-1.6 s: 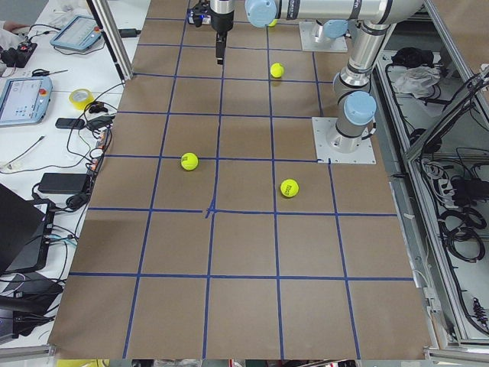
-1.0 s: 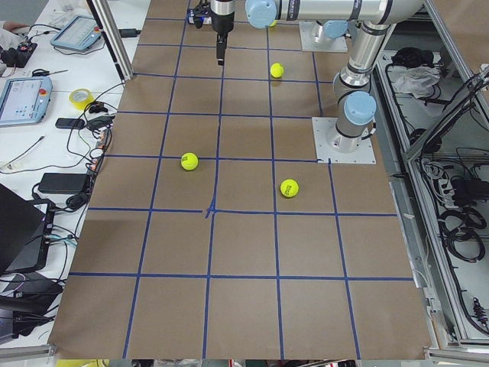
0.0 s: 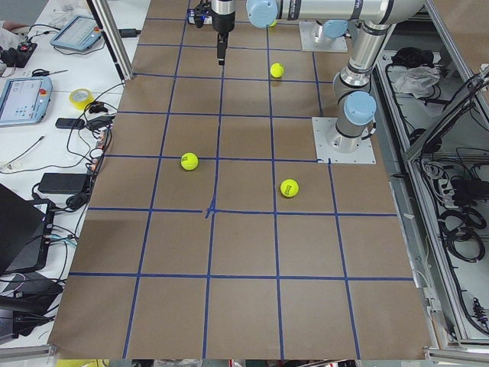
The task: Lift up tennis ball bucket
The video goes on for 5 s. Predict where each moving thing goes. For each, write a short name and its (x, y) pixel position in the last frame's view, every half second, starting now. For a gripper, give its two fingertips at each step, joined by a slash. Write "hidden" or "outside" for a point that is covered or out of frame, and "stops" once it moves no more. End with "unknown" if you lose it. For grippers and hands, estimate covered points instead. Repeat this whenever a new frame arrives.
white and blue tennis ball can: (207, 17) (207, 17) (207, 17) (207, 17) (207, 17) (207, 17) (207, 17) (206, 18) (202, 27) (200, 43) (202, 64)
robot's right gripper: outside outside outside outside (206, 12)/(209, 3) (203, 21)/(206, 11) (204, 25)/(206, 16) (204, 23)/(205, 18) (201, 29)/(200, 23) (201, 49)/(196, 44) (208, 69)/(199, 65)

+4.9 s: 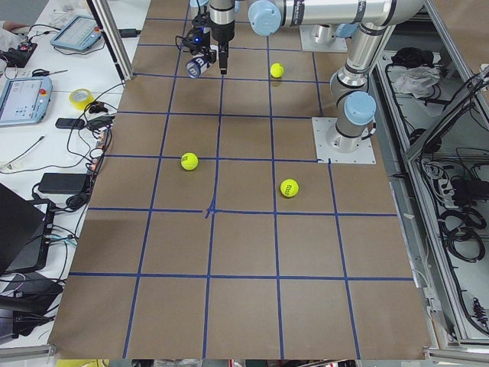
white and blue tennis ball can: (202, 62) (206, 75) (209, 88) stops
robot's left gripper: (224, 74)/(225, 58) (223, 77)/(223, 61) (222, 80)/(222, 63) (221, 81)/(221, 65) (221, 81)/(221, 65) (217, 82)/(219, 65) (208, 87)/(210, 69) (205, 96)/(206, 77) (203, 104)/(203, 85) (207, 108)/(206, 88) (210, 110)/(208, 91)
robot's right gripper: (207, 66)/(198, 61) (216, 90)/(204, 87) (220, 93)/(203, 90) (219, 95)/(202, 92) (212, 71)/(194, 67) (203, 29)/(186, 22) (208, 3)/outside outside outside stops

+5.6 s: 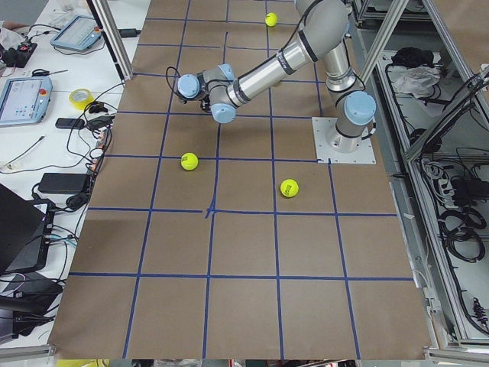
white and blue tennis ball can: (209, 90) (204, 89) (200, 87) (193, 84) (187, 79) (188, 79) stops
robot's left gripper: (209, 105)/(207, 86) (209, 99)/(208, 92) (196, 88)/(196, 84) (182, 71)/(182, 71) (181, 63)/(181, 63) (182, 61)/(182, 61) (185, 64)/(185, 64) (187, 65)/(188, 59) (190, 55)/(191, 41) (197, 45)/(198, 30) (206, 59)/(207, 43)

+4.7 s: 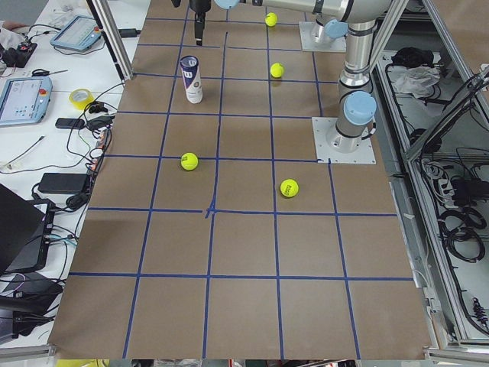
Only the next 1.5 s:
robot's left gripper: (200, 48)/(201, 33) (210, 61)/(210, 46) (220, 62)/(220, 47) (223, 65)/(224, 49)

